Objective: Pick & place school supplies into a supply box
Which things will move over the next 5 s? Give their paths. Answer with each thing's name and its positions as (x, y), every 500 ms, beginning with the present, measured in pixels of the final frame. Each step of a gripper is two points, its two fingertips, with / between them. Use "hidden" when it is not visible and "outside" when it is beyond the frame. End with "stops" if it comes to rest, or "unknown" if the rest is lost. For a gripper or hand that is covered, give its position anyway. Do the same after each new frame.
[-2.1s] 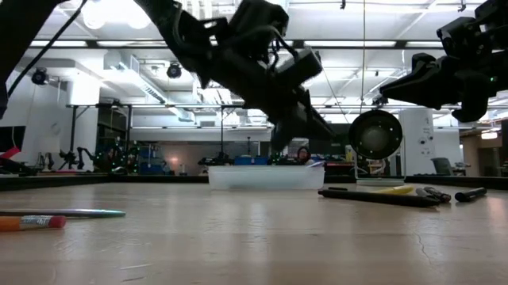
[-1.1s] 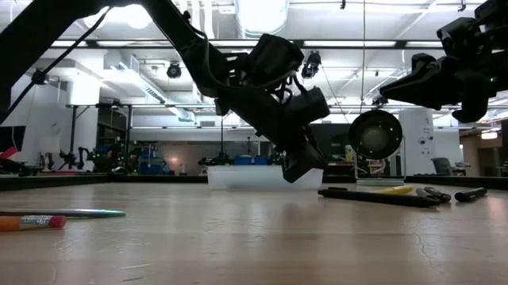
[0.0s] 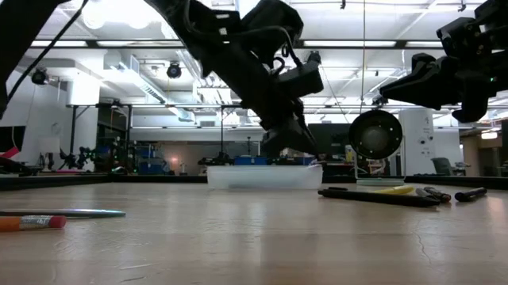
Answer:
robot's left gripper: (316, 148)/(316, 152) (303, 153)/(304, 156) (295, 167)/(294, 169) (303, 157)/(299, 167) (305, 169)/(302, 179) (303, 176)/(303, 177) (288, 159)/(288, 160) (288, 151)/(286, 162) (290, 139)/(289, 152) (271, 137)/(269, 149) (257, 126)/(254, 138)

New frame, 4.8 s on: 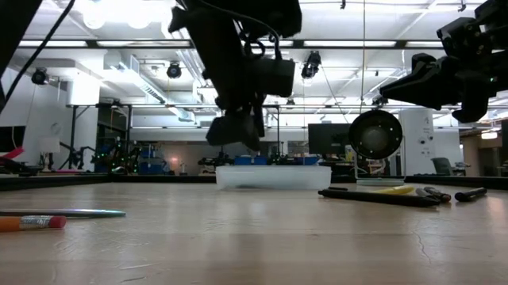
purple-handled scissors: (32, 212) (32, 212) (32, 212) (32, 212) (32, 212) (32, 212) (35, 212) (85, 191) (167, 158) (236, 131) (255, 134)
robot's left gripper: (263, 136)/(260, 148) (225, 116)/(221, 122) (163, 98)/(149, 97) (53, 133)/(14, 129) (8, 183)/outside outside outside (53, 195)/(47, 196) (188, 139)/(186, 140) (251, 118)/(251, 121) (274, 127)/(274, 130)

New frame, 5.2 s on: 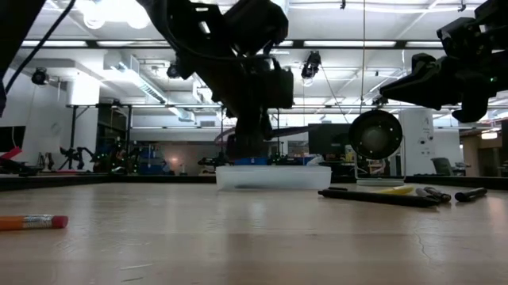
purple-handled scissors: (263, 135) (271, 144) (273, 163) (272, 173) (272, 173) (272, 176) (272, 179) stops
robot's left gripper: (270, 133)/(270, 136) (274, 139)/(273, 142) (277, 139)/(276, 147) (277, 137)/(276, 147) (295, 146)/(294, 155) (330, 133)/(331, 141) (334, 155)/(335, 162) (329, 163)/(330, 170) (320, 149)/(320, 157) (276, 142)/(274, 148) (176, 152)/(165, 157)

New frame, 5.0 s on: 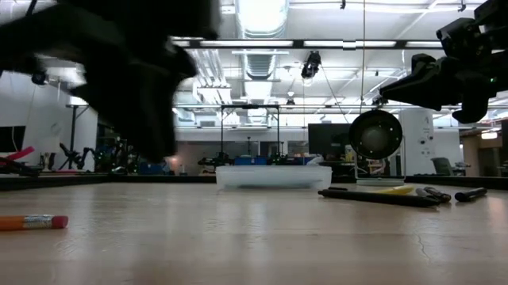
orange pencil with eraser: (30, 222) (30, 222) (30, 222) (30, 222) (30, 222) (30, 222) (37, 220) (97, 187) (197, 131) (244, 109) (254, 120)
robot's left gripper: (176, 152)/(165, 157) (82, 155)/(58, 154) (83, 154)/(59, 152) (69, 174)/(42, 175) (53, 219)/(24, 225) (58, 225)/(33, 232) (63, 227)/(61, 228) (164, 178)/(164, 178) (277, 92)/(277, 92) (300, 79)/(300, 79) (317, 104)/(317, 104)

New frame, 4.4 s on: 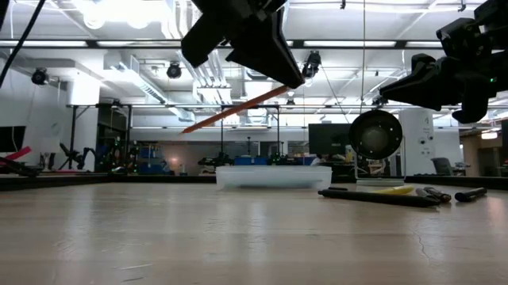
orange pencil with eraser: (242, 107) (252, 118) (263, 129) (265, 133) (267, 137) (269, 135) (270, 132) (272, 130) (274, 136) (273, 143) (276, 154)
robot's left gripper: (299, 78)/(299, 78) (317, 91)/(317, 91) (310, 120)/(310, 120) (312, 119)/(312, 119) (312, 128)/(312, 128) (311, 125)/(311, 125) (315, 118)/(315, 118) (313, 116)/(313, 116) (313, 124)/(313, 124) (312, 127)/(312, 127) (312, 126)/(312, 128)

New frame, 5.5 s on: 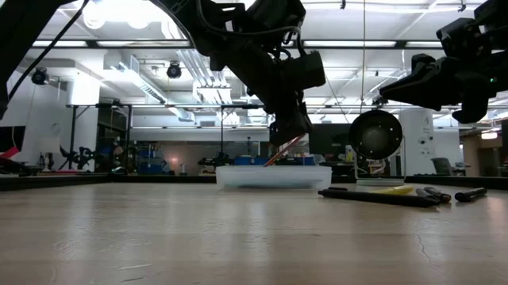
orange pencil with eraser: (280, 154) (273, 153) (265, 152) (260, 152) (263, 159) (268, 179) stops
robot's left gripper: (311, 127)/(311, 129) (299, 125)/(300, 127) (304, 121)/(304, 122) (294, 125)/(294, 125) (292, 126)/(293, 128) (291, 125)/(293, 128) (314, 137)/(314, 140) (324, 143)/(322, 145) (312, 139)/(310, 141) (296, 141)/(293, 143) (267, 129)/(264, 130)

